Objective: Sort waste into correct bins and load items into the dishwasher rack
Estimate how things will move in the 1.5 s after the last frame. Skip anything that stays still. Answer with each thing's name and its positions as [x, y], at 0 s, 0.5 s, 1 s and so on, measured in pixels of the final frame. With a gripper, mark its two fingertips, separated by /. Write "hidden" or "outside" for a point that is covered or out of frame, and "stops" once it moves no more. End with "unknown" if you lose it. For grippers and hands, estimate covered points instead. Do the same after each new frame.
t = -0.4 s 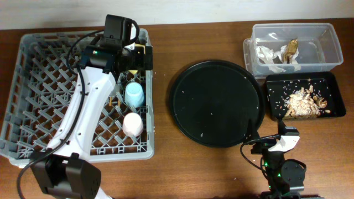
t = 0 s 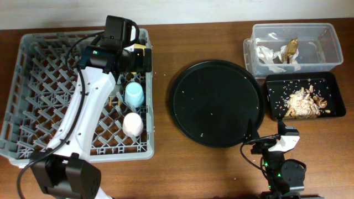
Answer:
robot's left gripper: [119, 59]/[147, 59] [82, 93]/[114, 95] [84, 127]/[116, 126] [84, 127]/[116, 127]

